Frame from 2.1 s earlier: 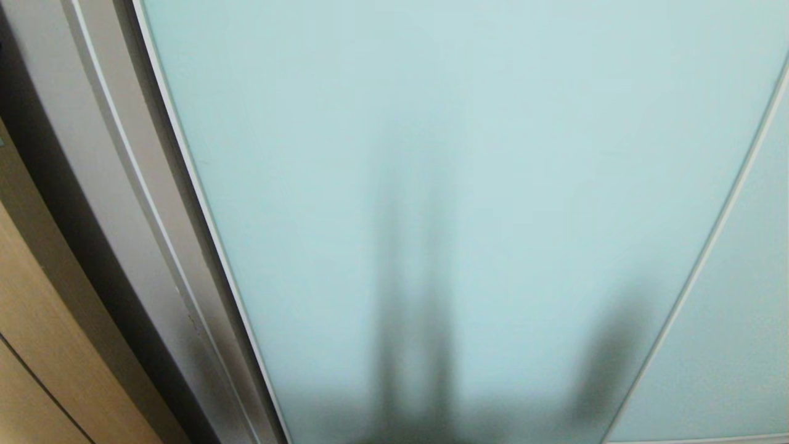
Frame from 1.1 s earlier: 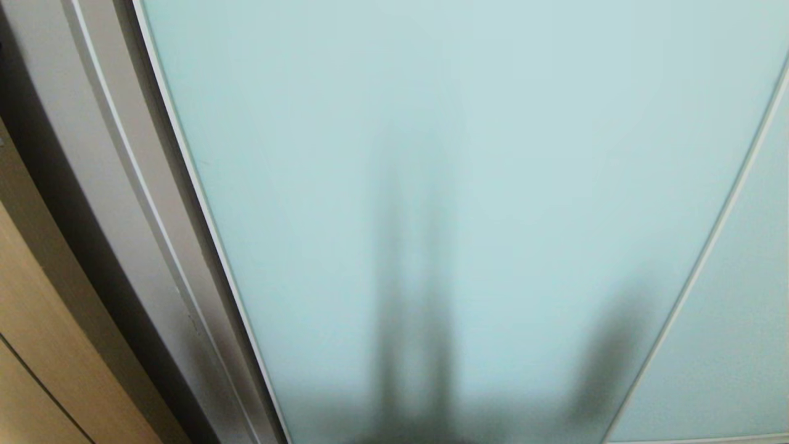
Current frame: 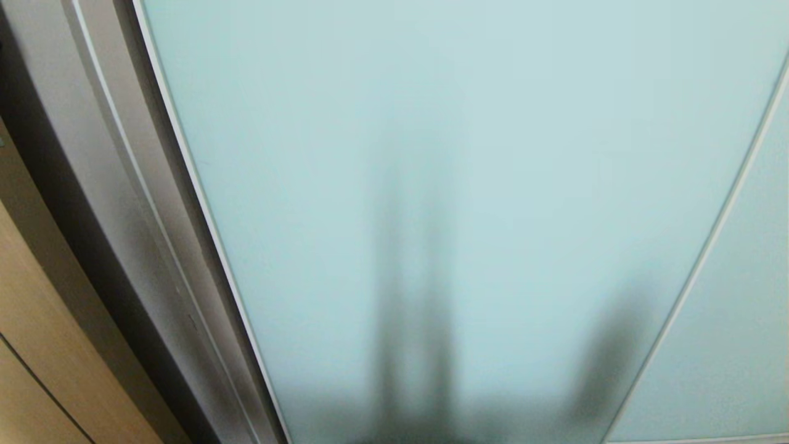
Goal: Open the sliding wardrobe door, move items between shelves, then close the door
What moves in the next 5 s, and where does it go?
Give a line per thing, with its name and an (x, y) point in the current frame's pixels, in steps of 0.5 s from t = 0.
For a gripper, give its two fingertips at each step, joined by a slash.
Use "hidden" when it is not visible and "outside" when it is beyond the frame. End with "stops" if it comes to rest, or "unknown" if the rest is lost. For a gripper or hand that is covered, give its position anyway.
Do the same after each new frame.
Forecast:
light blue sliding wardrobe door: (486, 212) (486, 212) (486, 212) (486, 212) (486, 212) (487, 212) (499, 212) (535, 215) (573, 219) (611, 222) (639, 229)
robot's left gripper: outside outside (78, 135)/(79, 135) (117, 134)/(118, 134) (147, 147)/(148, 147) (168, 145)/(170, 144) (200, 151)/(201, 151) (258, 157)/(259, 157) (294, 158)/(295, 158) (214, 132)/(215, 132) (5, 226)/(7, 225)

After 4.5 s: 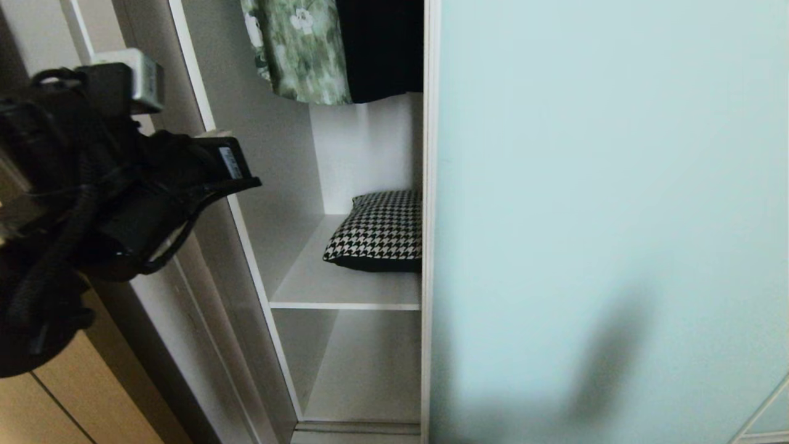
light blue sliding wardrobe door: (609, 222) (637, 228) (666, 234) (688, 245) (707, 256) (722, 269) (728, 277) stops
robot's left gripper: (222, 133)/(223, 133) (21, 215)/(23, 215) outside outside stops
robot's right gripper: outside outside outside outside outside outside outside outside outside outside (574, 226)/(574, 227)

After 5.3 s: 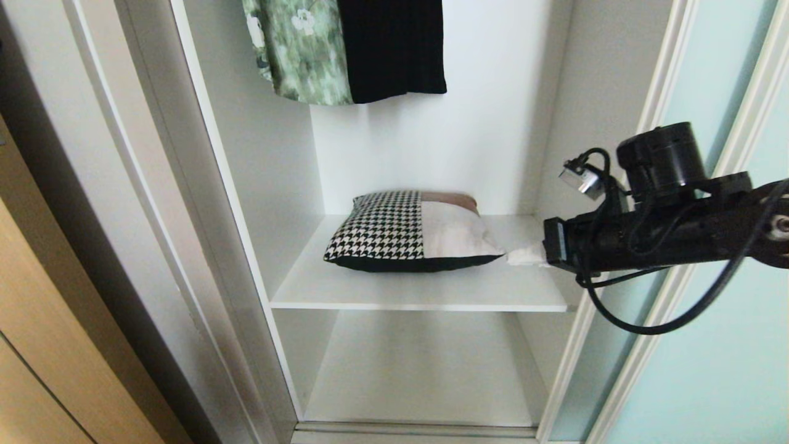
robot's left gripper: outside outside outside outside outside (46, 315)/(47, 315) (175, 250)/(176, 250) (252, 233)/(253, 233) (303, 252)/(304, 252) (329, 264)/(338, 261) (332, 261)/(356, 250)
robot's right gripper: (509, 250)/(509, 251) (471, 251)/(472, 251) (472, 255)/(487, 263) (478, 237)/(504, 254) (471, 229)/(498, 250) (472, 229)/(499, 252) (473, 228)/(492, 246) (480, 239)/(481, 241) (495, 242)/(496, 243) (507, 247)/(508, 249) (508, 252)/(509, 254)

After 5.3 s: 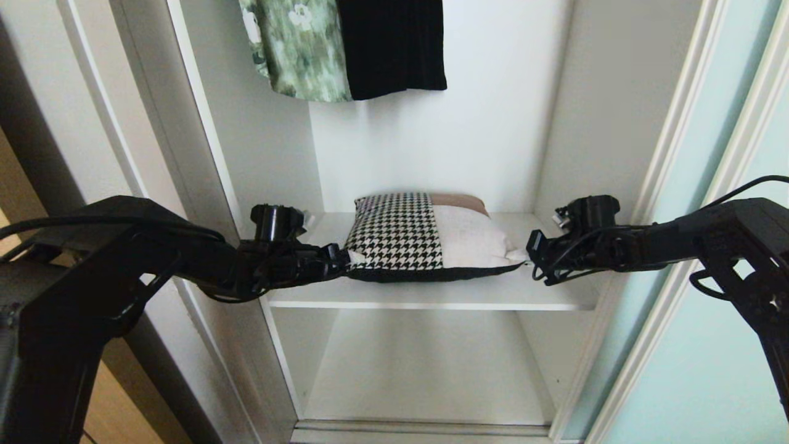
light blue sliding wardrobe door: (731, 281) (731, 281) (731, 281) (731, 281) (731, 281) (731, 281) (731, 281) (728, 274) (719, 251) (710, 228) (702, 215)
houndstooth patchwork cushion: (428, 241) (428, 241) (429, 243) (430, 246) (432, 252) (436, 274) (441, 320) (446, 367) (445, 378) (444, 390) (444, 395)
robot's left gripper: (332, 266)/(359, 254) (333, 259)/(362, 246) (342, 259)/(359, 252) (353, 262)/(353, 262) (344, 257)/(345, 256) (334, 250)/(335, 250) (315, 264)/(316, 264) (295, 306)/(297, 306) (294, 326)/(295, 327) stops
robot's right gripper: (508, 252)/(509, 254) (507, 253)/(509, 254) (507, 253)/(508, 255) (508, 256)/(509, 258) (512, 259)/(513, 261) (526, 262)/(527, 263) (563, 287)/(564, 289) (597, 319)/(598, 321) (590, 350)/(590, 352) stops

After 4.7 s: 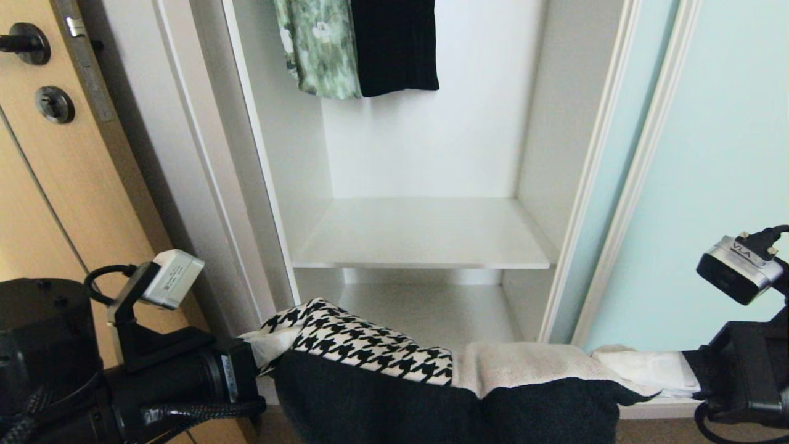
light blue sliding wardrobe door: (705, 217) (698, 214) (697, 211) (704, 209) (712, 206) (716, 204) (718, 206) (720, 215) stops
houndstooth patchwork cushion: (444, 395) (444, 396) (444, 396) (445, 394) (446, 392) (444, 386) (444, 380) (443, 374) (442, 371) (437, 335) (431, 276)
robot's left gripper: (296, 323)/(297, 324) (300, 321)/(302, 322) (302, 329)/(303, 329) (305, 332)/(306, 333) (310, 333)/(311, 333) (311, 331)/(313, 331) (314, 326)/(315, 326) (314, 323)/(316, 322) (315, 326)/(317, 326) (319, 303)/(321, 303) (329, 241)/(331, 240)
robot's right gripper: (593, 348)/(593, 349) (592, 348)/(593, 350) (589, 351)/(589, 353) (576, 351)/(577, 353) (571, 353)/(572, 355) (569, 354)/(570, 356) (564, 353)/(565, 355) (561, 351)/(562, 353) (559, 353)/(560, 355) (539, 321)/(541, 323) (534, 236)/(535, 238)

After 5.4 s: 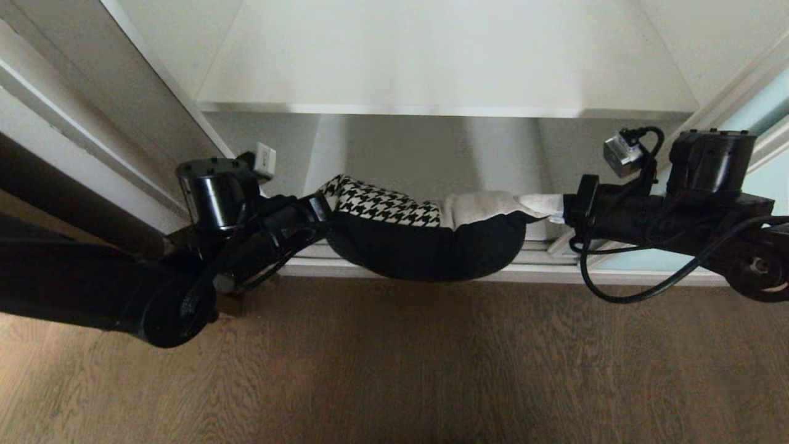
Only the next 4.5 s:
houndstooth patchwork cushion: (425, 229) (427, 219) (428, 208) (429, 211) (430, 223) (430, 234) (436, 229) (440, 204) (439, 201) (433, 206)
robot's left gripper: (334, 197)/(335, 197) (336, 174)/(337, 173) (337, 187)/(338, 187) (330, 140)/(331, 140) (332, 163)/(333, 163) (335, 215)/(336, 215) (340, 208)/(341, 208) (338, 148)/(339, 148) (346, 184)/(347, 184) (343, 235)/(344, 235)
robot's right gripper: (519, 194)/(520, 196) (533, 162)/(534, 164) (519, 181)/(519, 182) (525, 144)/(526, 146) (534, 148)/(534, 150) (521, 204)/(521, 205) (529, 211)/(529, 212) (543, 183)/(543, 184) (530, 202)/(530, 203) (520, 224)/(519, 225)

